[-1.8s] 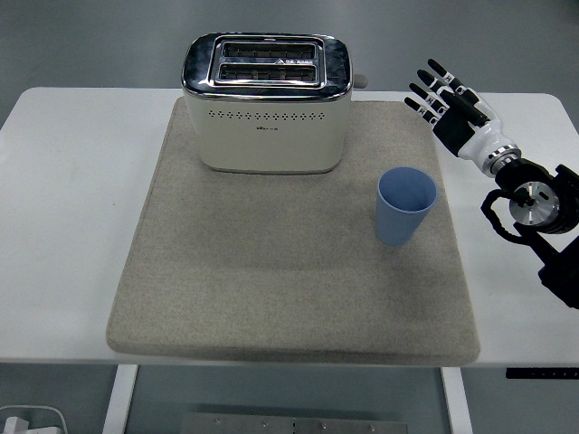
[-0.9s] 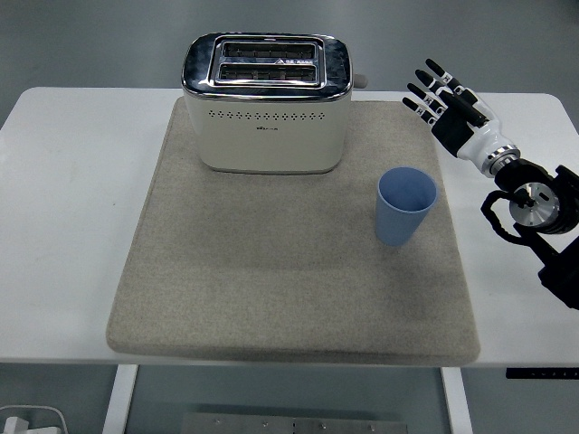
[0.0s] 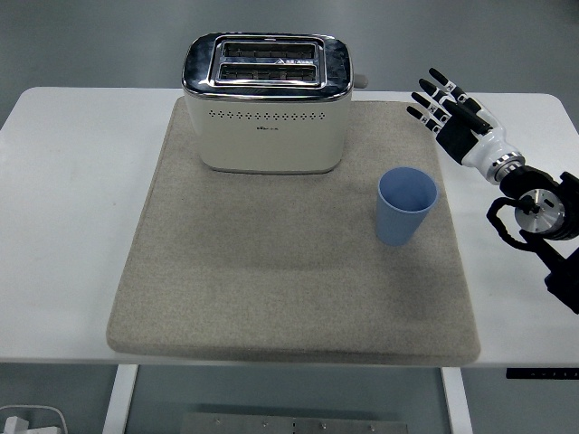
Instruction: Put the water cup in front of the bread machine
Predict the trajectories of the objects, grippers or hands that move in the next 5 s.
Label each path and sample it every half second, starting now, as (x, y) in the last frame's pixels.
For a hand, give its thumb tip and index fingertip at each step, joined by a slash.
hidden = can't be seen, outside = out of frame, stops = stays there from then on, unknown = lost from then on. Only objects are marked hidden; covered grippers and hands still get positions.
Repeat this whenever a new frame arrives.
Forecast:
black and white robot hand: (445, 103)/(431, 71) (482, 118)/(461, 78) (483, 136)/(470, 96) (463, 167)/(458, 121) (465, 193)/(460, 138) (449, 214)/(447, 157) (432, 226)/(431, 167) (415, 227)/(416, 168) (405, 222)/(407, 164) (394, 214)/(396, 158) (392, 211)/(393, 156)

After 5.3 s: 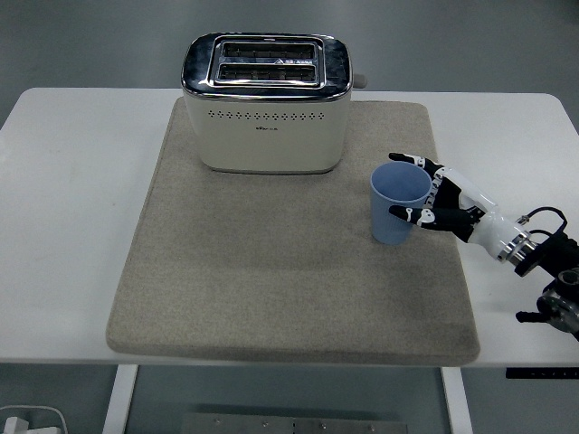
blue plastic cup: (398, 201) (368, 185) (317, 182) (268, 181) (250, 182) (253, 181) (260, 187) (263, 190) (266, 193) stops
black and white robot hand: (390, 210)/(390, 156) (360, 192)/(359, 138) (309, 192)/(305, 133) (259, 192)/(253, 132) (239, 192)/(235, 135) (241, 189)/(238, 134) (247, 194)/(248, 141) (250, 197)/(252, 143) (250, 199)/(254, 137) (249, 196)/(255, 132) (249, 191)/(256, 126)

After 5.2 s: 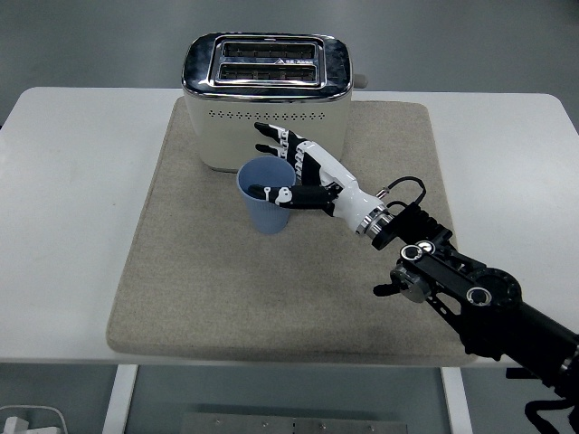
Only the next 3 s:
black and white robot hand: (250, 189)/(256, 125) (260, 180)/(266, 116) (285, 175)/(290, 113) (302, 173)/(308, 109) (339, 168)/(345, 108) (370, 149)/(377, 102) (384, 108)/(391, 87)

